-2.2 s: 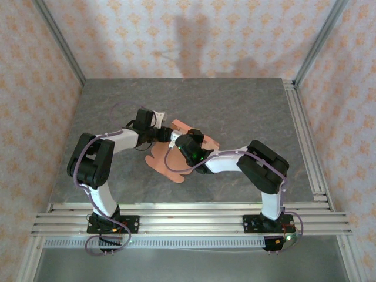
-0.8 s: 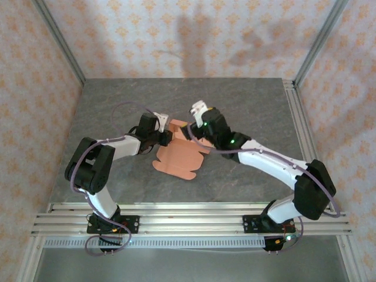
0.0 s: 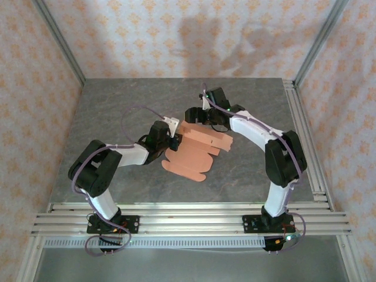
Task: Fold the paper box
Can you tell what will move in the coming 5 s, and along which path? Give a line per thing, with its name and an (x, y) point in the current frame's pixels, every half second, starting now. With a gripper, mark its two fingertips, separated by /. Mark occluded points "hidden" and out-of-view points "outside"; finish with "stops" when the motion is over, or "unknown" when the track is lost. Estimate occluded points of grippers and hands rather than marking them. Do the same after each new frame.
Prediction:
robot's right gripper: (187, 117)/(201, 118) (186, 126)/(197, 126) (185, 127)/(195, 127) (186, 128)/(195, 128) (186, 128)/(196, 126) (187, 127)/(198, 125) (185, 129)/(196, 127) (186, 129)/(198, 129) (187, 123)/(198, 126) (186, 124)/(195, 127) (196, 116)/(205, 120)

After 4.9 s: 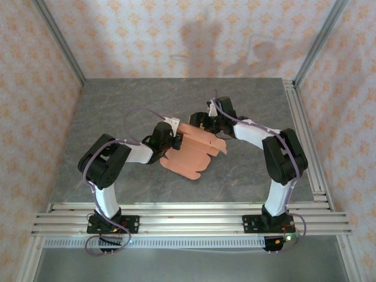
pink cardboard box: (193, 149) (195, 148) (193, 148) (192, 148) (190, 147) (193, 130) (190, 114) (190, 114) (191, 115) (193, 120) (194, 120)
robot's left gripper: (181, 134)/(181, 134) (185, 132)/(185, 132) (187, 129)/(187, 129) (186, 128)/(186, 128) (185, 128)/(186, 128) (180, 120)/(180, 120) (177, 111)/(178, 110) (178, 109)/(179, 109) (178, 110)/(178, 110) (175, 113)/(175, 112) (175, 112)/(175, 112)
robot's right gripper: (190, 121)/(200, 126) (204, 114)/(212, 119) (192, 125)/(197, 128) (190, 124)/(195, 127) (189, 123)/(196, 125) (215, 107)/(223, 112) (229, 103)/(232, 109) (207, 104)/(209, 107) (203, 106)/(204, 107) (206, 111)/(208, 112) (207, 111)/(207, 111)

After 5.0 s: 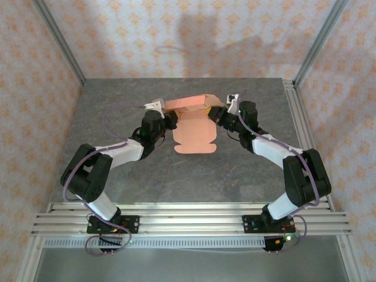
pink cardboard box: (194, 120) (188, 118) (184, 119) (183, 120) (183, 120) (183, 120) (183, 121) (183, 122) (185, 125) (188, 129) (187, 129)
robot's left gripper: (175, 112)/(175, 112) (170, 112)/(170, 112) (163, 117)/(163, 116) (162, 118)/(162, 117) (161, 118)/(162, 118) (161, 118)/(162, 118) (161, 118)/(162, 118) (161, 121)/(161, 121) (165, 122)/(165, 122) (174, 120)/(174, 120) (175, 119)/(175, 119)
robot's right gripper: (207, 111)/(207, 111) (209, 109)/(216, 113) (200, 99)/(210, 101) (177, 97)/(187, 99) (178, 102)/(184, 103) (180, 102)/(182, 102) (176, 101)/(183, 101) (201, 93)/(212, 94) (219, 93)/(231, 94) (207, 107)/(214, 106) (195, 117)/(201, 115)

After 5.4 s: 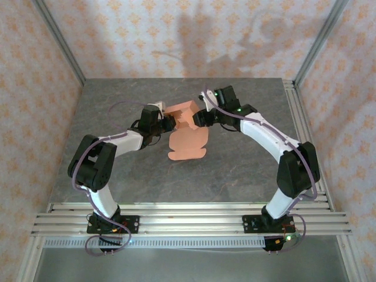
pink cardboard box: (187, 128) (188, 127) (189, 127) (190, 127) (191, 126) (192, 124) (194, 122) (193, 124) (192, 127) stops
robot's right gripper: (194, 119)/(201, 116) (195, 116)/(202, 112) (196, 115)/(201, 112) (197, 112)/(200, 111) (202, 110)/(203, 109) (203, 108)/(203, 108) (203, 104)/(203, 104) (200, 106)/(204, 104) (200, 109)/(214, 101) (202, 118)/(214, 110) (201, 116)/(209, 110)

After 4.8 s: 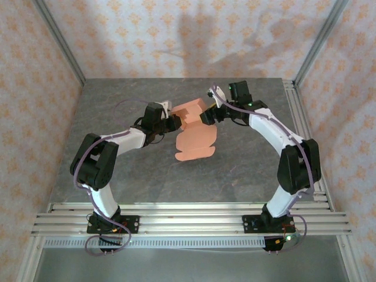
pink cardboard box: (193, 127) (191, 127) (189, 127) (188, 130) (178, 137) (164, 148) (158, 157) (156, 157) (156, 157) (156, 157) (160, 152)
robot's left gripper: (181, 121)/(181, 121) (181, 120)/(181, 120) (180, 121)/(180, 121) (178, 123)/(179, 123) (167, 121)/(168, 121) (150, 136)/(151, 136) (147, 149)/(147, 150) (147, 145)/(154, 150) (138, 123)/(154, 132) (101, 127)/(126, 122) (83, 140)/(107, 128)
robot's right gripper: (200, 117)/(210, 109) (201, 116)/(207, 111) (194, 120)/(201, 115) (195, 117)/(209, 108) (210, 105)/(227, 103) (213, 113)/(229, 112) (213, 116)/(230, 115) (213, 116)/(230, 115) (208, 121)/(224, 119) (173, 136)/(188, 127) (165, 143)/(180, 133)

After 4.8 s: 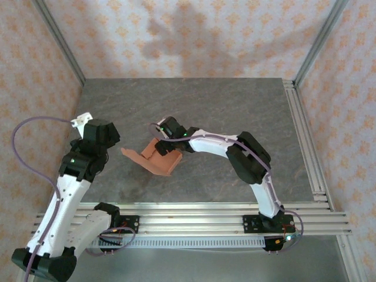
pink cardboard box: (156, 157) (166, 145) (186, 133) (186, 133) (185, 133) (183, 134) (182, 135) (182, 135) (183, 135) (189, 128) (188, 129)
robot's left gripper: (83, 139)/(107, 128) (96, 135)/(119, 125) (111, 129)/(132, 120) (115, 136)/(135, 127) (116, 137)/(136, 130) (116, 138)/(137, 130) (117, 138)/(138, 130) (117, 138)/(138, 130) (118, 139)/(139, 131) stops
robot's right gripper: (161, 146)/(175, 135) (184, 137)/(200, 130) (202, 141)/(219, 136) (203, 123)/(207, 121) (201, 128)/(203, 127) (200, 130)/(203, 129) (200, 129)/(204, 128) (199, 131)/(202, 130) (199, 133)/(201, 132) (202, 137)/(203, 137) (203, 137)/(204, 136)

